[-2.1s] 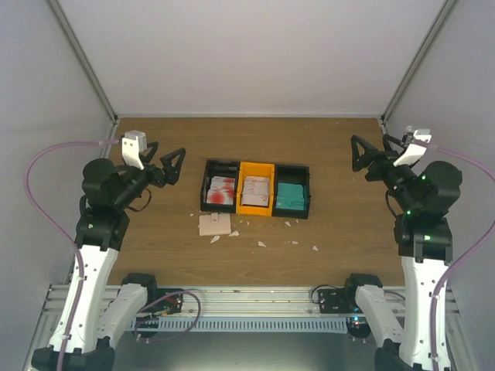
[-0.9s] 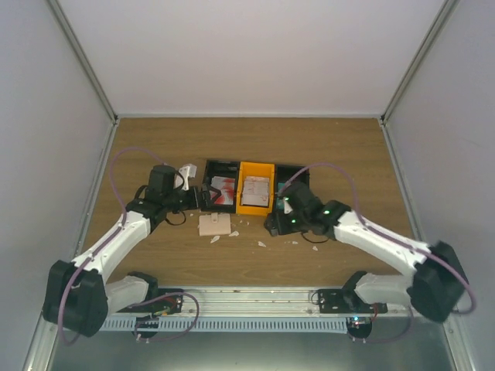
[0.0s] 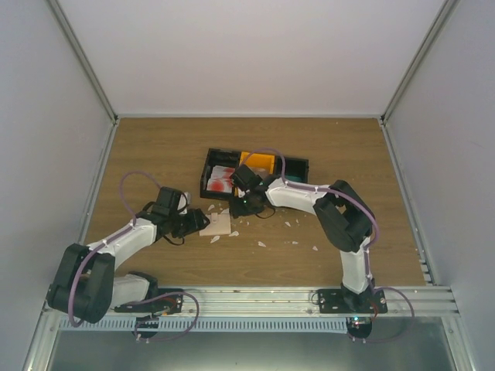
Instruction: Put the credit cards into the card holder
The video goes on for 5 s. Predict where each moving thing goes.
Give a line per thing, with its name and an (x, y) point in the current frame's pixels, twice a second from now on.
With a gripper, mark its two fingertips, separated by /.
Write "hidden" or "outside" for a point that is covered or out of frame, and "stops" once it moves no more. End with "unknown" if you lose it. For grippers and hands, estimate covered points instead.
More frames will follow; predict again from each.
beige card holder: (215, 225) (221, 225) (227, 225) (236, 227) (241, 239) (234, 242) (230, 242) (230, 241) (230, 241) stops
robot's left gripper: (195, 227)/(209, 221) (204, 227)/(208, 226) (213, 225)/(214, 225) (227, 216)/(228, 216) (237, 214)/(237, 215) (235, 212)/(239, 214) (211, 240)/(224, 236) (213, 247)/(224, 241) (224, 245)/(231, 241) (226, 240)/(231, 238) (226, 241)/(227, 241)
robot's right gripper: (231, 213)/(245, 210) (228, 216)/(241, 213) (231, 215)/(245, 212) (237, 214)/(247, 205) (246, 218)/(251, 199) (248, 219)/(254, 203) (241, 236)/(251, 232) (239, 238)/(245, 236) (236, 239)/(241, 238) (235, 239)/(241, 238) (235, 235)/(244, 234)

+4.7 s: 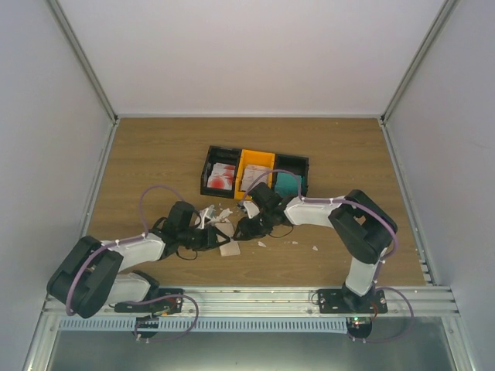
beige card holder: (228, 239) (229, 236) (229, 236) (229, 235) (230, 231) (231, 230) (233, 231) (233, 232) (227, 230) (225, 229) (232, 230)
robot's left gripper: (225, 241)/(229, 240) (227, 239)/(228, 239) (228, 238)/(229, 237) (227, 237)/(228, 237) (228, 231)/(230, 231) (229, 230)/(230, 230) (227, 231)/(232, 230) (215, 232)/(230, 228) (209, 224)/(225, 220) (209, 221)/(224, 218) (220, 226)/(228, 224)
robot's right gripper: (235, 238)/(242, 237) (235, 232)/(246, 230) (228, 231)/(240, 229) (233, 233)/(244, 231) (248, 230)/(261, 229) (243, 229)/(250, 228) (246, 228)/(246, 228) (254, 231)/(254, 231) (239, 227)/(239, 227) (240, 222)/(240, 222) (256, 222)/(256, 222)

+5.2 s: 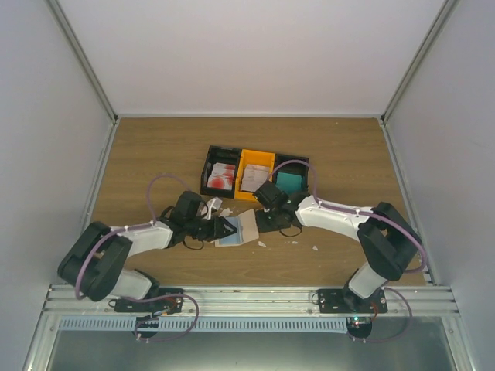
robot's left gripper: (229, 232)/(236, 230) (237, 228)/(243, 226) (240, 228)/(245, 227) (240, 229)/(244, 228) (232, 229)/(238, 228) (227, 230)/(236, 228) (227, 209)/(240, 208) (225, 203)/(236, 200) (225, 201)/(234, 197) stops
robot's right gripper: (263, 224)/(264, 224) (258, 214)/(269, 212) (244, 220)/(248, 219) (250, 231)/(257, 229) (250, 230)/(257, 229) (249, 227)/(257, 225) (251, 166)/(264, 159) (245, 169)/(255, 160) (247, 181)/(254, 174) (248, 185)/(253, 179) (248, 187)/(252, 182)

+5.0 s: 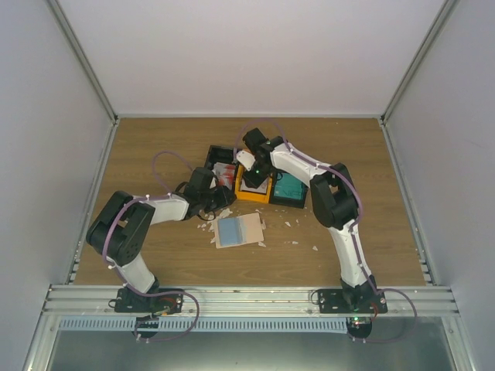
white credit card with black stripe: (254, 182) (254, 184) (254, 185) (254, 186) (253, 186) (252, 187) (253, 183) (250, 183) (248, 191) (247, 200) (247, 200)
robot's left gripper: (227, 200)/(235, 196) (228, 199)/(236, 196) (228, 199)/(236, 196) (228, 199)/(236, 196) (228, 199)/(236, 196) (228, 199)/(236, 196) (228, 199)/(236, 196) (226, 189)/(237, 185) (235, 192)/(242, 191) (234, 201)/(239, 199) (237, 205)/(239, 204)
robot's right gripper: (247, 187)/(252, 182) (248, 188)/(254, 182) (248, 192)/(252, 187) (246, 196)/(250, 190) (246, 196)/(252, 191) (246, 196)/(250, 192) (250, 183)/(250, 183) (250, 171)/(250, 171) (245, 190)/(245, 190) (247, 193)/(247, 193) (247, 194)/(247, 195)

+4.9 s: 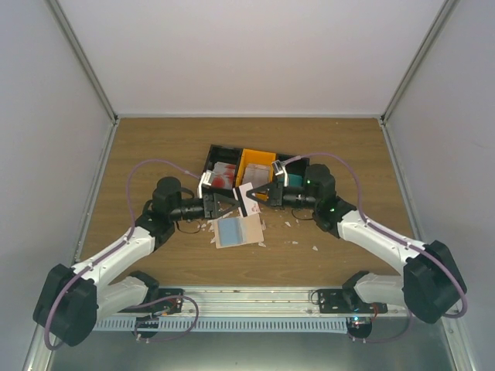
white credit card with black stripe: (247, 200) (246, 201) (245, 203) (247, 207) (256, 211) (253, 219) (246, 224) (243, 225) (242, 226) (238, 229) (234, 232)
robot's left gripper: (236, 205)/(239, 204) (241, 206)/(241, 205) (239, 206)/(239, 206) (234, 208)/(237, 207) (215, 210)/(228, 207) (212, 222)/(222, 218) (215, 228)/(221, 225) (215, 228)/(220, 226) (214, 232)/(219, 230) (217, 233)/(222, 231) (218, 233)/(222, 232)
robot's right gripper: (247, 194)/(247, 194) (245, 197)/(246, 197) (246, 199)/(246, 199) (249, 203)/(249, 203) (258, 206)/(258, 206) (253, 216)/(253, 216) (247, 222)/(247, 222) (242, 220)/(242, 220) (243, 224)/(243, 224) (241, 227)/(241, 227) (237, 229)/(237, 229)

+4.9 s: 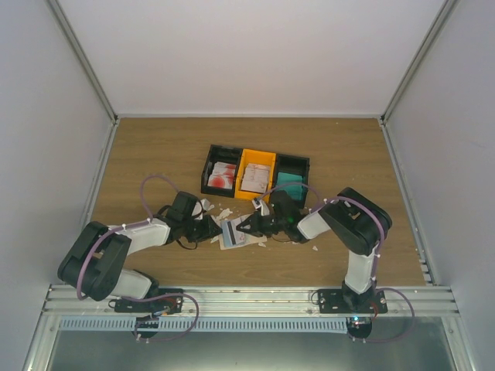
beige card holder: (242, 232) (244, 233) (247, 232) (251, 230) stops
white credit card with black stripe: (234, 232) (234, 233) (237, 235) (245, 233) (246, 233) (247, 233) (245, 231) stops
robot's left gripper: (218, 233)/(222, 232) (219, 234)/(221, 233) (221, 239)/(223, 238) (224, 237)/(227, 235) (228, 236)/(231, 235) (228, 237)/(232, 235) (228, 237)/(232, 235) (225, 236)/(229, 234) (228, 233)/(233, 231) stops
robot's right gripper: (237, 229)/(237, 229) (234, 230)/(236, 231) (232, 227)/(243, 229) (236, 226)/(251, 227) (234, 228)/(254, 227) (241, 226)/(262, 226) (243, 233)/(254, 232) (238, 231)/(246, 230) (246, 231)/(251, 231) (250, 232)/(250, 232) (250, 232)/(250, 232)

